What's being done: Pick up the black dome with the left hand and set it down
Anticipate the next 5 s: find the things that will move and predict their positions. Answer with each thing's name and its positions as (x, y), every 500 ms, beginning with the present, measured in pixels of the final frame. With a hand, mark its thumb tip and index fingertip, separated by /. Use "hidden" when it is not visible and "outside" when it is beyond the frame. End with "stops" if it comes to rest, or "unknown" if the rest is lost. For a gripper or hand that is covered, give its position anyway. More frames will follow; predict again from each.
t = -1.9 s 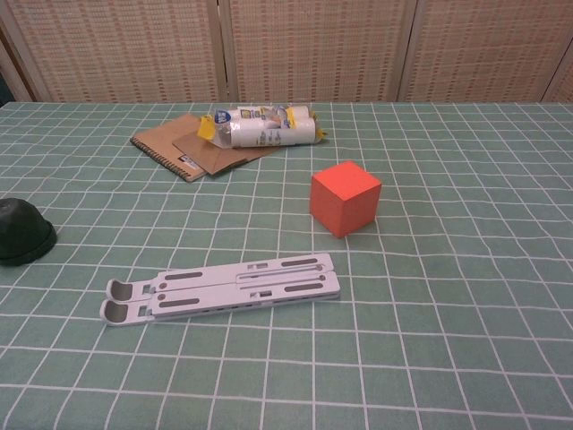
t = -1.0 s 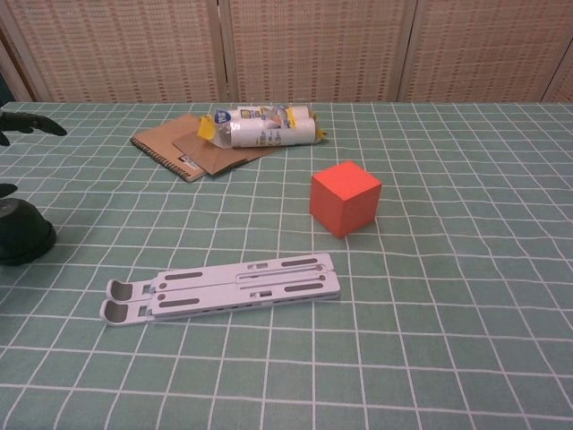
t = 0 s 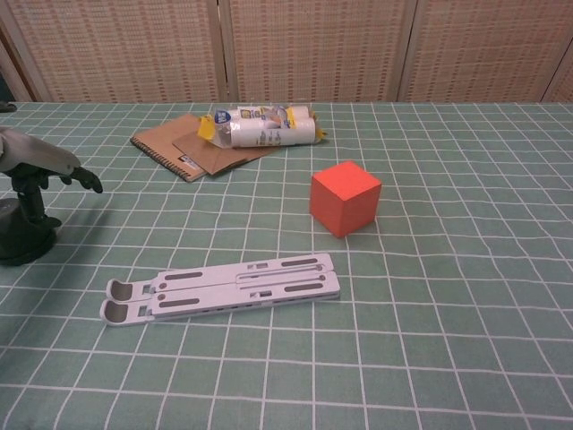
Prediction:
black dome cover: (17, 229) (15, 229) (2, 228) (0, 226) (0, 226) (2, 223) (9, 211) (79, 168) (61, 143) (21, 172) (16, 198)
black round tray: (21, 242) (20, 242) (7, 240) (4, 239) (1, 239) (3, 235) (14, 225) (85, 180) (64, 156) (25, 185) (20, 211)
left robot hand: (61, 223)/(101, 192) (14, 225)/(70, 197) (0, 231)/(48, 204) (0, 235)/(39, 218) (0, 236)/(30, 228) (0, 234)/(31, 224) (0, 224)/(45, 206) (64, 173)/(116, 157) (40, 146)/(96, 128) (12, 180)/(56, 164) (3, 210)/(51, 193)

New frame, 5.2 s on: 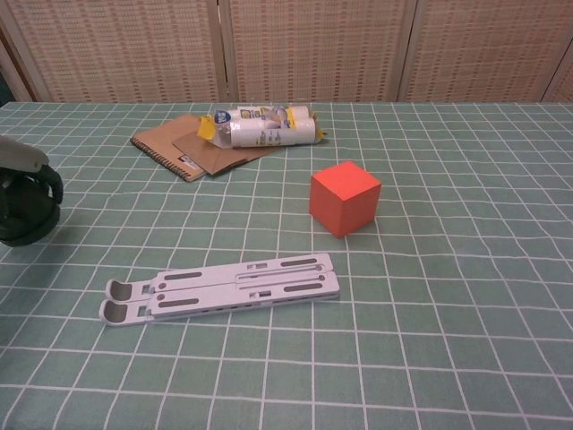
black dome cover: (23, 207) (59, 208) (14, 224) (29, 230) (29, 234) (29, 234) (29, 234) (29, 234) (29, 234) (29, 233) (32, 227)
black round tray: (27, 221) (68, 220) (20, 239) (33, 243) (34, 248) (34, 247) (34, 247) (34, 247) (34, 247) (35, 246) (39, 242)
left robot hand: (4, 221)/(58, 203) (45, 223)/(97, 201) (0, 238)/(51, 220) (7, 245)/(66, 226) (7, 248)/(80, 220) (4, 242)/(84, 207) (0, 223)/(68, 180) (0, 185)/(9, 127) (0, 230)/(19, 181) (0, 240)/(58, 193) (4, 243)/(58, 203)

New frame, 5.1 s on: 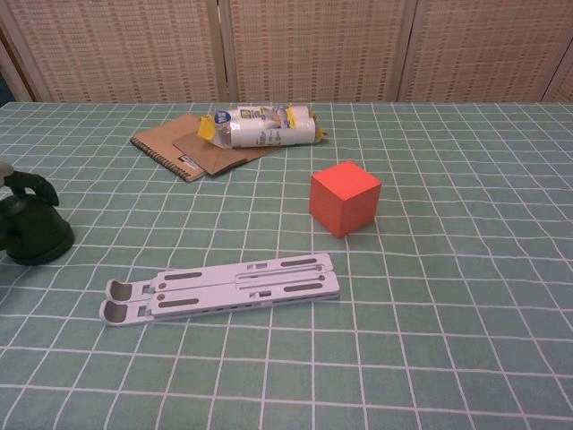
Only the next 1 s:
black dome cover: (32, 226) (11, 210) (0, 215)
left robot hand: (4, 244)/(56, 205) (0, 225)/(21, 189) (0, 229)/(0, 190)

